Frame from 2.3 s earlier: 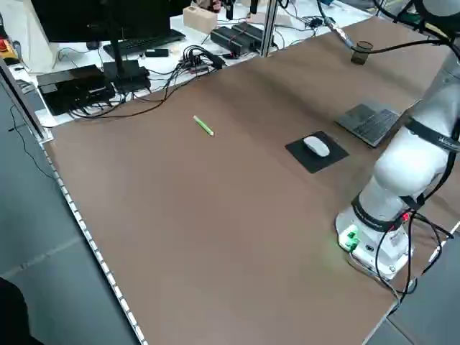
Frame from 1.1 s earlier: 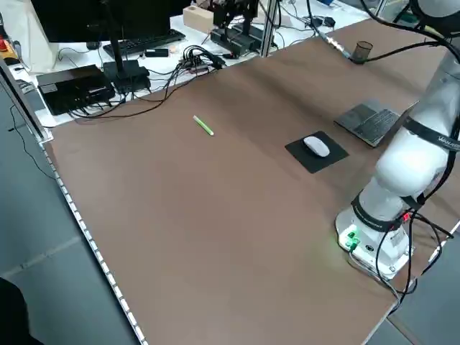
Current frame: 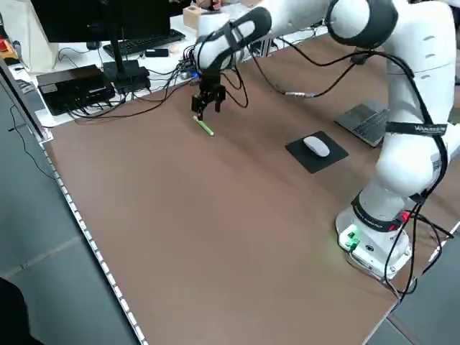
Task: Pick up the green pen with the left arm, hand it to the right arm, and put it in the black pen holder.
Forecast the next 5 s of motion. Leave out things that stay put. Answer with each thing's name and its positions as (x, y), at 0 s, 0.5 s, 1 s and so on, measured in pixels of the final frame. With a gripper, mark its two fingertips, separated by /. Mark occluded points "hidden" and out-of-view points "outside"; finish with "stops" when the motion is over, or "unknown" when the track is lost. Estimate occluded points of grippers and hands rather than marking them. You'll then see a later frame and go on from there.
green pen: (203, 126) (203, 126) (202, 123) (200, 121) (208, 102) (230, 60) (258, 31) (295, 23) (322, 17) (333, 14) (345, 11)
left gripper: (200, 120)/(218, 112) (201, 132)/(216, 123) (200, 127)/(211, 121) (199, 123)/(206, 120) (208, 104)/(211, 102) (229, 61)/(233, 60) (256, 33)/(260, 32) (292, 26)/(297, 26) (319, 21)/(323, 22) (330, 19)/(334, 20) (341, 17)/(346, 18)

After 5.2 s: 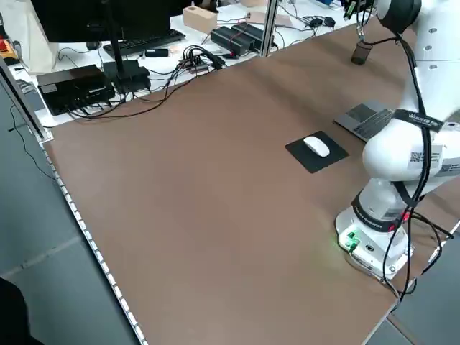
left gripper: (346, 17)/(350, 17) (345, 15)/(350, 16) (345, 13)/(350, 14) (345, 12)/(349, 13) (346, 14)/(350, 14) (346, 13)/(350, 14) (345, 12)/(351, 13) (341, 8)/(354, 13) (328, 7)/(349, 13) (291, 12)/(316, 13) (279, 11)/(304, 10)

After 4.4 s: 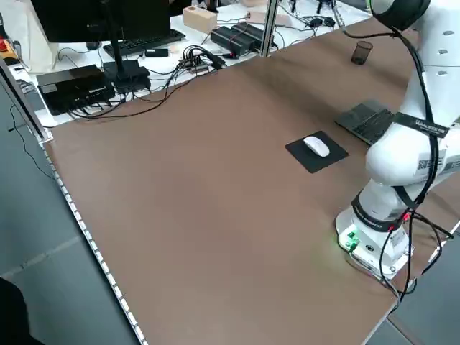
green pen: hidden hidden (364, 34) (363, 37) (362, 43) (360, 48) stops
left gripper: (293, 12)/(318, 14) (281, 12)/(306, 11) (269, 11)/(294, 8) (263, 12)/(288, 8) (261, 14)/(286, 9) (260, 15)/(284, 11) (259, 14)/(284, 9) (259, 11)/(285, 6) (258, 10)/(283, 6) stops

